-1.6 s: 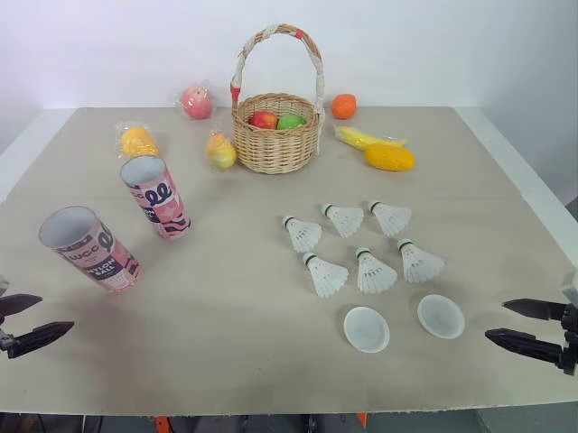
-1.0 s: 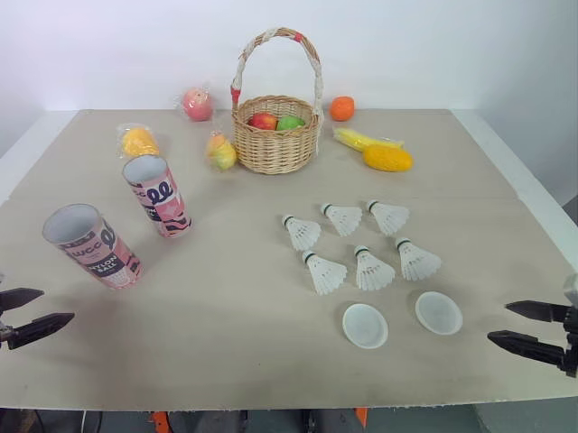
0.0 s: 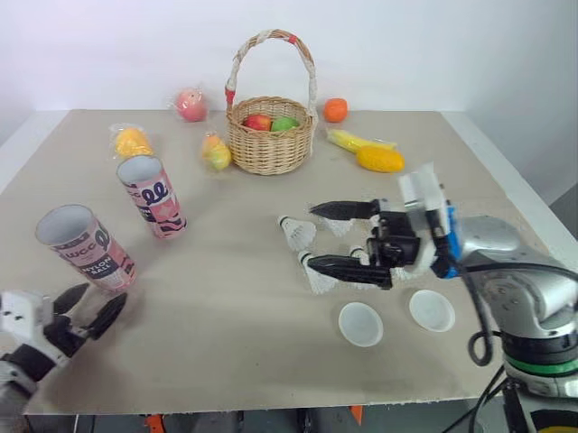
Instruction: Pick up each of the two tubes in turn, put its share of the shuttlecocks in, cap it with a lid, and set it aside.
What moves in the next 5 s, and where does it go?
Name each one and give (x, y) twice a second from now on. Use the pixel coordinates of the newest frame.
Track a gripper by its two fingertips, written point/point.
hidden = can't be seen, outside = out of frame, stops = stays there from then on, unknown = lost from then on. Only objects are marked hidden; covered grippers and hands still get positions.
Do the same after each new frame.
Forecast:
pink shuttlecock tube: (88, 249) (93, 244) (98, 238) (117, 247) (145, 264) (162, 292) (168, 294) (170, 290) (178, 277) (182, 273) (182, 274)
pink shuttlecock tube: (153, 198) (152, 198) (150, 198) (147, 199) (141, 201) stops
white shuttlecock: (319, 271) (317, 270) (316, 269) (313, 269) (311, 270) (310, 270) (294, 263) (274, 254) (232, 249) hidden hidden
white shuttlecock: (297, 232) (295, 231) (293, 231) (291, 231) (287, 231) stops
white shuttlecock: (366, 268) (364, 267) (362, 266) (360, 265) (358, 264) (358, 264) hidden hidden hidden hidden (355, 262)
white shuttlecock: (336, 216) (334, 216) (332, 216) (330, 216) (327, 216) stops
round white plastic lid: (360, 324) (358, 322) (355, 319) (353, 319) (350, 320) stops
left gripper: (89, 284)/(127, 293) (96, 268)/(135, 273) (102, 252)/(142, 253) (120, 259)/(149, 268) (144, 281)/(154, 308) (146, 304)/(152, 334) (148, 304)/(154, 334) (151, 297)/(157, 327) (158, 284)/(166, 314) (163, 279)/(170, 309) (163, 281)/(170, 310)
right gripper: (309, 210)/(306, 262) (293, 215)/(289, 264) (278, 220)/(272, 266) (294, 242)/(282, 283) (330, 274)/(309, 309) (315, 270)/(288, 298) (303, 267)/(281, 286) (292, 263)/(277, 273) (256, 257)/(246, 265) (259, 246)/(240, 261) (286, 227)/(258, 248)

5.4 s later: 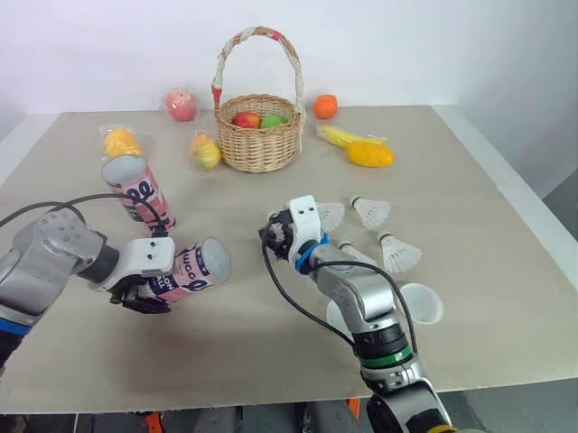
pink shuttlecock tube: (182, 273) (182, 272) (184, 272) (184, 272) (186, 273) (188, 272) (191, 271) (192, 271) (194, 269) (201, 267) (228, 253)
white shuttlecock: (284, 229) (254, 197) (222, 239) (209, 259) (211, 261) (213, 259) (215, 258) (216, 258) hidden hidden hidden
white shuttlecock: (357, 262) hidden (359, 262) (359, 262) (357, 262) (358, 262) (348, 255) (309, 246) (226, 258) (226, 253) (245, 237)
left gripper: (163, 281)/(172, 310) (164, 281)/(172, 310) (166, 281)/(174, 310) (166, 281)/(175, 310) (168, 281)/(176, 311) (170, 281)/(179, 311) (173, 281)/(182, 310) (174, 281)/(182, 310) (176, 279)/(185, 309) (182, 277)/(191, 307) (217, 266)/(227, 292)
right gripper: (276, 216)/(259, 232) (256, 205)/(245, 209) (233, 232)/(222, 252) (284, 237)/(261, 268) (342, 266)/(313, 287) (357, 264)/(322, 272) (351, 261)/(330, 263) (322, 257)/(308, 261) (246, 266)/(231, 278) (256, 233)/(250, 286) (301, 224)/(295, 264)

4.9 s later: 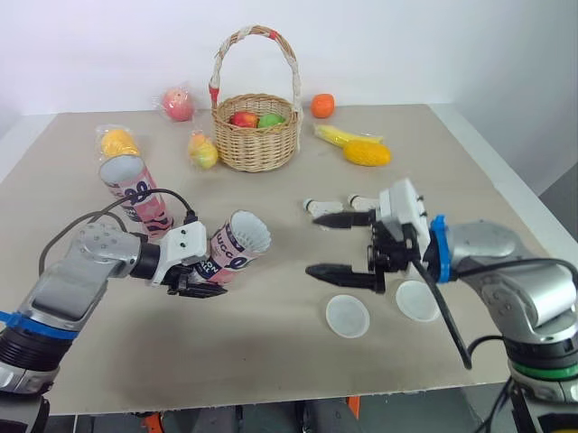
pink shuttlecock tube: (228, 252) (228, 260) (227, 258) (250, 230) (267, 239) (265, 244) stops
white shuttlecock: (245, 235) (248, 244) hidden (260, 213) (267, 219) (264, 226) (261, 227) (260, 227) hidden hidden hidden
round white plastic lid: (348, 317) (348, 317) (345, 315) (350, 318) (349, 314) (348, 309) (305, 236) (273, 202) (263, 220) (264, 221) (266, 224)
left gripper: (218, 264)/(228, 290) (217, 272)/(227, 298) (215, 270)/(224, 296) (241, 249)/(256, 272) (266, 252)/(292, 270) (266, 253)/(292, 272) stops
right gripper: (312, 221)/(305, 270) (256, 236)/(256, 243) (241, 244)/(241, 250) (318, 226)/(319, 239) (343, 270)/(345, 313) (337, 288)/(337, 300) (297, 210)/(295, 220) (264, 176)/(262, 184) (249, 196)/(250, 203) (251, 197)/(251, 204) (254, 201)/(254, 208)

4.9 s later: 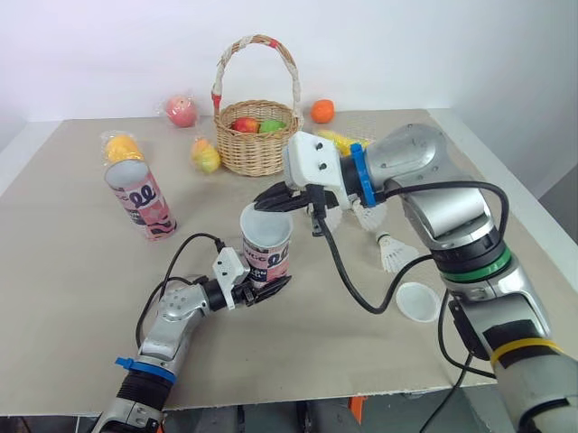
pink shuttlecock tube: (266, 247) (266, 247) (266, 247) (266, 247) (266, 247) (265, 247) (262, 248) (257, 250) (253, 253) (262, 250) (269, 250)
pink shuttlecock tube: (141, 201) (141, 201) (141, 201) (141, 201) (141, 201) (141, 201) (140, 203) (137, 208) (135, 213) (142, 207) (147, 205)
round white plastic lid: (266, 224) (266, 224) (266, 224) (266, 224) (266, 225) (264, 225) (261, 225) (255, 226) (250, 227) (261, 227) (269, 229)
left gripper: (266, 257)/(292, 276) (266, 257)/(292, 276) (266, 257)/(292, 275) (266, 257)/(292, 275) (266, 257)/(292, 275) (265, 257)/(291, 274) (263, 257)/(289, 275) (258, 259)/(284, 276) (253, 261)/(279, 278) (263, 260)/(289, 278) (269, 261)/(295, 279)
right gripper: (254, 200)/(254, 207) (254, 202)/(254, 209) (254, 204)/(255, 210) (255, 205)/(256, 211) (254, 206)/(255, 212) (250, 206)/(251, 213) (245, 208)/(246, 215) (239, 211)/(239, 217) (232, 213)/(233, 219) (233, 198)/(235, 215) (248, 217)/(249, 226)

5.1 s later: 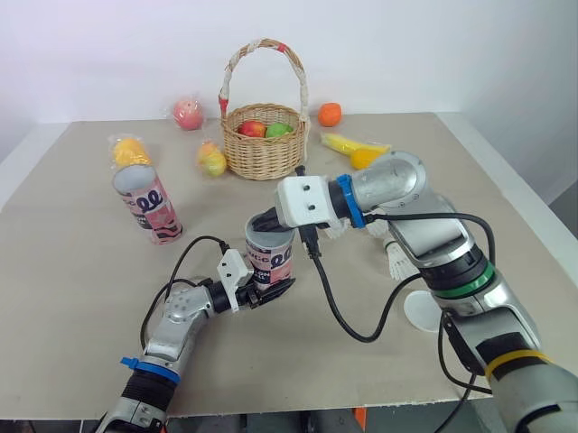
pink shuttlecock tube: (270, 251) (270, 252) (257, 256) (247, 251) (257, 249) (331, 205) (515, 197) (511, 224) (506, 222) stops
pink shuttlecock tube: (148, 205) (147, 207) (135, 207) (126, 203) (126, 203) (142, 197) (142, 199) (147, 199) stops
round white plastic lid: (270, 229) (269, 231) (256, 237) (246, 231) (256, 230) (346, 176) (555, 167) (543, 198) (535, 195) (529, 194) (529, 196)
left gripper: (270, 261)/(295, 279) (269, 262)/(294, 280) (247, 260)/(273, 293) (229, 268)/(240, 308) (238, 267)/(250, 308) (263, 184)/(284, 227) (341, 209)/(365, 250) (350, 226)/(373, 267) (265, 224)/(295, 250) (184, 224)/(221, 235) (136, 230)/(177, 226)
right gripper: (252, 223)/(253, 229) (247, 226)/(247, 234) (306, 225)/(300, 271) (275, 252)/(262, 289) (265, 253)/(247, 283) (327, 225)/(296, 243) (499, 212)/(465, 215) (497, 238)/(463, 241) (403, 223)/(376, 243) (316, 212)/(294, 247) (267, 214)/(250, 251)

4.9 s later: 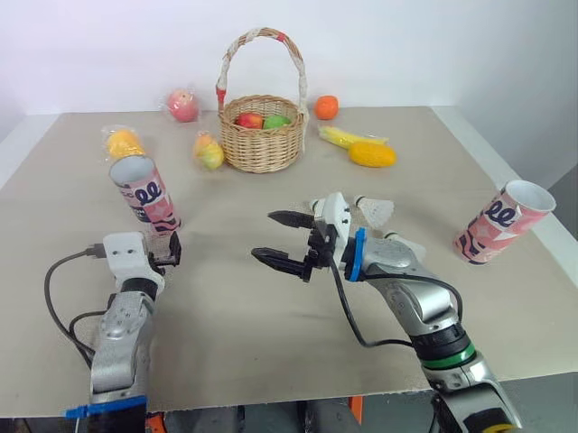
pink shuttlecock tube: (504, 223) (500, 222) (500, 222) (498, 219) (495, 217) (490, 215) (487, 214) (485, 213) (487, 214) (479, 211) (487, 214)
pink shuttlecock tube: (146, 197) (149, 190) (152, 189) (168, 222) (184, 255) (195, 279) (196, 274) (202, 264) (205, 265) (205, 269) (209, 271)
white shuttlecock: (330, 214) (328, 213) (328, 213) (325, 211) (322, 210) (315, 209) (292, 214) (248, 234) hidden hidden hidden
round white plastic lid: (530, 196) (527, 195) (527, 195) (524, 192) (521, 190) (517, 188) (514, 187) (510, 186) (512, 187) (502, 184) (512, 187)
left gripper: (134, 235)/(175, 231) (144, 211)/(183, 207) (149, 207)/(184, 201) (160, 238)/(180, 251) (169, 268)/(177, 297) (173, 290)/(179, 320) (174, 284)/(181, 313) (181, 274)/(188, 303) (183, 275)/(191, 304) (183, 280)/(191, 309) (187, 281)/(195, 309)
right gripper: (267, 215)/(251, 252) (265, 213)/(247, 250) (265, 212)/(246, 248) (307, 212)/(279, 238) (337, 211)/(303, 228) (319, 210)/(293, 220) (295, 220)/(284, 223) (260, 237)/(251, 251) (276, 215)/(255, 261) (382, 253)/(341, 271) (377, 240)/(345, 241)

